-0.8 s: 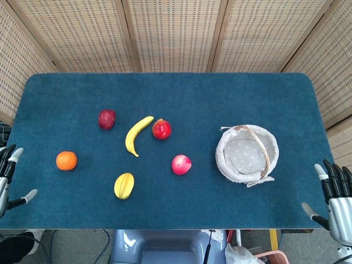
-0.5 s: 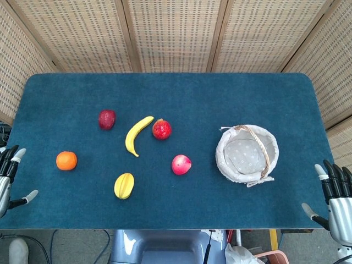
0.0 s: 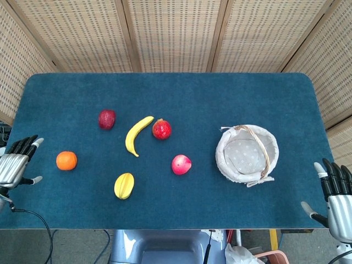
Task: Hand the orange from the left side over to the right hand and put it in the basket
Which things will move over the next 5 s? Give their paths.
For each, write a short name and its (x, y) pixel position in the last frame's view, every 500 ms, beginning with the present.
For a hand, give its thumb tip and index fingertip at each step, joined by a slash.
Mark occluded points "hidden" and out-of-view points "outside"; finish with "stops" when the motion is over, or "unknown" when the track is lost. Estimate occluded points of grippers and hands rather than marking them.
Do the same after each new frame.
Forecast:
orange: (67, 161) (66, 162) (73, 154) (131, 168) (163, 188) (175, 189) (184, 201) (190, 208) (190, 206) (189, 206) (185, 199)
left robot hand: (41, 178)/(43, 139) (64, 175)/(72, 151) (75, 166)/(80, 142) (129, 179)/(142, 158) (157, 196)/(176, 180) (153, 187)/(176, 161) (89, 154)/(89, 113) (53, 160)/(39, 118) (45, 161)/(26, 118) (42, 159)/(23, 117) (41, 158)/(21, 116)
right robot hand: (302, 202)/(315, 163) (304, 201)/(318, 162) (306, 201)/(322, 161) (306, 200)/(321, 160) (309, 197)/(325, 158) (308, 197)/(322, 158) (304, 199)/(317, 160) (274, 208)/(267, 171) (213, 212)/(203, 201) (188, 212)/(178, 206) (182, 207)/(170, 199)

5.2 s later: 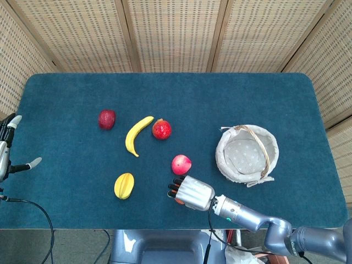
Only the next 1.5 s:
orange: (183, 194) (208, 149) (233, 146) (249, 158)
left robot hand: (41, 158)/(21, 116) (45, 161)/(27, 119) (47, 163)/(31, 120) (47, 166)/(30, 124)
right robot hand: (181, 203)/(168, 194) (208, 160)/(195, 145) (227, 157)/(217, 143) (247, 166)/(232, 136)

